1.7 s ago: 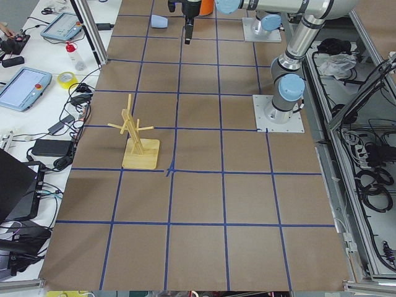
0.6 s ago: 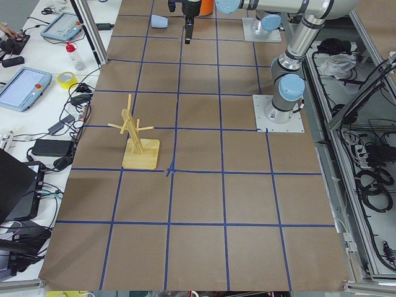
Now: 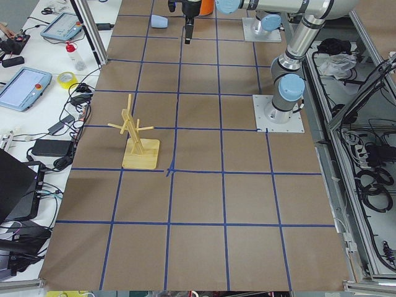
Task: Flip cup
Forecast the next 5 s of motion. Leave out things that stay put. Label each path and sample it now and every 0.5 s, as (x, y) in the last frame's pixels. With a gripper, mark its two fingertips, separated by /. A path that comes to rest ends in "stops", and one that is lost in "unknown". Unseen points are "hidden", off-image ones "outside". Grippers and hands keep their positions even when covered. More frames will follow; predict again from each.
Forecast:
light blue cup: (159, 22) (159, 22) (159, 22) (159, 22) (159, 22) (159, 22) (158, 21) (157, 21) (157, 24) (159, 38) (161, 51)
robot's right gripper: outside outside (180, 5)/outside (167, 13)/(168, 5) (164, 22)/(165, 14) (163, 27)/(165, 20) (160, 29)/(162, 22) (158, 30)/(160, 24) (155, 32)/(156, 25) (160, 45)/(156, 37) (168, 58)/(158, 51)

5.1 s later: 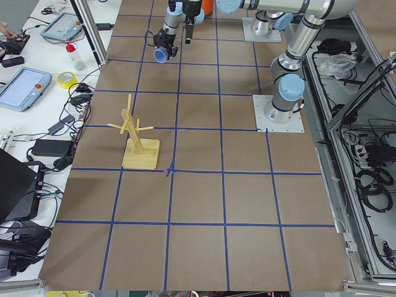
light blue cup: (161, 54) (167, 63) (171, 68) (173, 70) (172, 71) stops
robot's left gripper: (188, 44)/(188, 32) (188, 44)/(188, 32) (188, 44)/(188, 32) (188, 44)/(188, 32) (188, 44)/(188, 32) (188, 44)/(188, 32) (187, 45)/(187, 33) (181, 56)/(180, 41) (167, 74)/(165, 58) (166, 77)/(163, 61) (168, 77)/(166, 62)
robot's right gripper: (169, 61)/(159, 55) (173, 69)/(161, 64) (176, 72)/(165, 69) (179, 75)/(167, 72) (179, 75)/(166, 72) (178, 73)/(164, 69) (174, 63)/(161, 56) (161, 41)/(153, 31) (163, 12)/(161, 3) outside outside

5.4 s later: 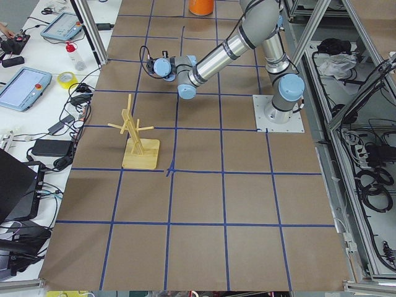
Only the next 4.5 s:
light blue cup: (170, 72) (164, 64) (154, 64) (144, 77) (147, 94) (149, 99) (149, 102) stops
robot's left gripper: (168, 70)/(167, 58) (166, 62)/(166, 61) (153, 54)/(153, 53) (142, 75)/(142, 74) (148, 90)/(148, 89) (147, 95)/(148, 94) (145, 91)/(146, 81) (159, 72)/(161, 59) (180, 53)/(181, 40) (187, 48)/(188, 36)

